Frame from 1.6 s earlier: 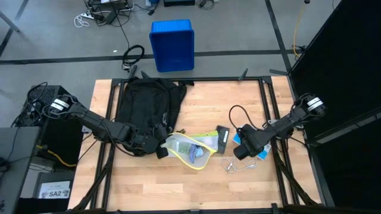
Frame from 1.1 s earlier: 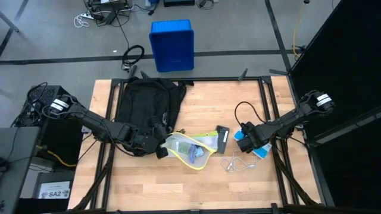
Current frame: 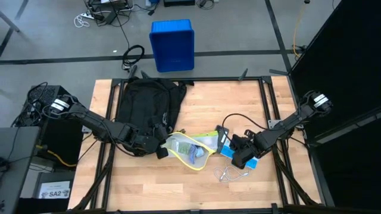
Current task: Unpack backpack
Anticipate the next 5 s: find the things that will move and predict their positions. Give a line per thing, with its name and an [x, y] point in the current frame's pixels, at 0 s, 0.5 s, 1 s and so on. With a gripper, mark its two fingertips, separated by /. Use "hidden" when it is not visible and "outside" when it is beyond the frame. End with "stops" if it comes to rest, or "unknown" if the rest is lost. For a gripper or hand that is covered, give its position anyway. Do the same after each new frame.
blue and white pill organizer: [240, 154] [239, 154] [239, 154] [238, 155] [238, 157] [238, 159] [236, 160] [229, 152] [223, 148] [217, 143] [216, 142]
mesh pouch with yellow zipper: [190, 149] [190, 149] [190, 149] [190, 149] [190, 149] [190, 149] [190, 148] [189, 145] [188, 141] [186, 138] [186, 138]
black smartphone: [221, 139] [220, 139] [220, 139] [218, 139] [219, 139] [219, 139] [218, 138] [210, 132] [206, 128] [204, 124] [204, 124]
white charging cable: [230, 172] [230, 172] [230, 172] [229, 174] [229, 176] [229, 178] stops
right gripper: [235, 158]/[241, 147] [235, 159]/[242, 149] [235, 159]/[242, 149] [235, 162]/[242, 150] [239, 166]/[245, 154] [243, 170]/[249, 157] [245, 172]/[251, 158] [238, 166]/[248, 152] [232, 165]/[242, 151] [223, 160]/[235, 147] [219, 160]/[234, 145]

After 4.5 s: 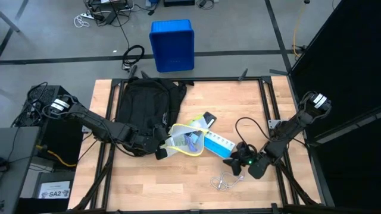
blue and white pill organizer: [217, 143] [216, 142] [215, 141] [215, 139] [214, 137] [210, 141] [208, 144] [207, 147] [206, 157] [201, 158] [196, 146]
right gripper: [223, 160]/[235, 147] [219, 160]/[234, 145] [217, 158]/[233, 143] [214, 153]/[231, 140] [213, 148]/[230, 137] [213, 152]/[229, 140] [213, 151]/[228, 139] [212, 150]/[226, 139] [212, 157]/[222, 147] [209, 159]/[218, 149] [201, 150]/[210, 140]

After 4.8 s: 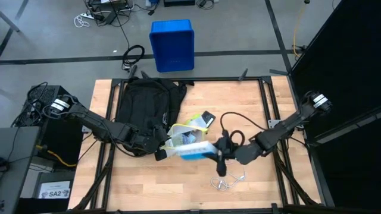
blue and white pill organizer: [197, 151] [193, 137] [191, 140] [188, 142] [186, 144] stops
right gripper: [202, 155]/[211, 144] [199, 142]/[208, 134] [196, 144]/[202, 136] [193, 147]/[199, 137] [185, 148]/[190, 139] [192, 150]/[197, 140] [200, 152]/[204, 142] [206, 154]/[210, 143] [205, 156]/[209, 146] [203, 157]/[208, 148] [203, 158]/[208, 151]

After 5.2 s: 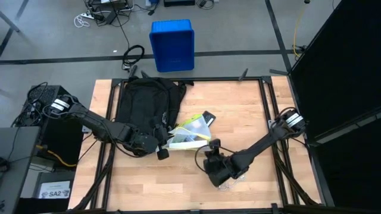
right gripper: [204, 158]/[208, 151] [203, 158]/[208, 153] [204, 154]/[209, 149] [202, 150]/[208, 145] [201, 147]/[206, 141] [201, 150]/[204, 141] [204, 150]/[207, 143] [211, 149]/[216, 142] [214, 148]/[219, 141] [209, 147]/[214, 139] [202, 148]/[206, 141]

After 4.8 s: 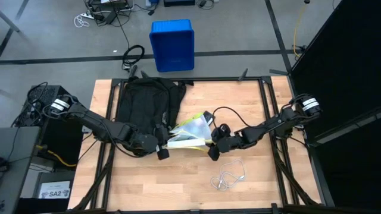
blue and white pill organizer: [186, 143] [176, 154] [179, 154] [182, 153] [184, 155] [186, 158] [188, 161] [188, 162] [189, 162] [190, 162] [181, 169]
mesh pouch with yellow zipper: [191, 134] [185, 147] [186, 145] [188, 143] [188, 145] [189, 147] [189, 149] [189, 150] [189, 150] [189, 150] [184, 157]
left gripper: [175, 144]/[177, 135] [175, 144]/[176, 135] [173, 145]/[175, 133] [172, 146]/[174, 132] [180, 147]/[182, 133] [190, 146]/[191, 134] [199, 146]/[199, 135] [204, 146]/[204, 136] [207, 145]/[209, 135] [208, 141]/[209, 139] [202, 154]/[203, 151]
right gripper: [205, 144]/[211, 136] [196, 153]/[199, 149] [201, 149]/[204, 146] [205, 144]/[207, 142] [204, 142]/[207, 140] [204, 142]/[206, 140] [204, 141]/[205, 139] [204, 141]/[205, 140] [203, 141]/[205, 140] [202, 141]/[204, 139] [203, 148]/[204, 142]

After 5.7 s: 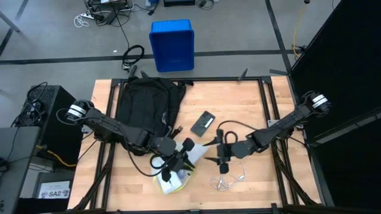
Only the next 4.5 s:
left gripper: [194, 171]/[195, 168] [193, 172]/[194, 169] [192, 172]/[193, 170] [189, 175]/[190, 173] [184, 180]/[186, 178] [185, 181]/[187, 178] [187, 180]/[189, 178] [189, 180]/[191, 177] [190, 178]/[192, 176] [190, 177]/[192, 174]
right gripper: [204, 158]/[203, 145] [190, 169]/[188, 157] [190, 167]/[188, 161] [193, 165]/[192, 163] [193, 168]/[193, 163] [190, 173]/[189, 165] [189, 173]/[188, 167] stops

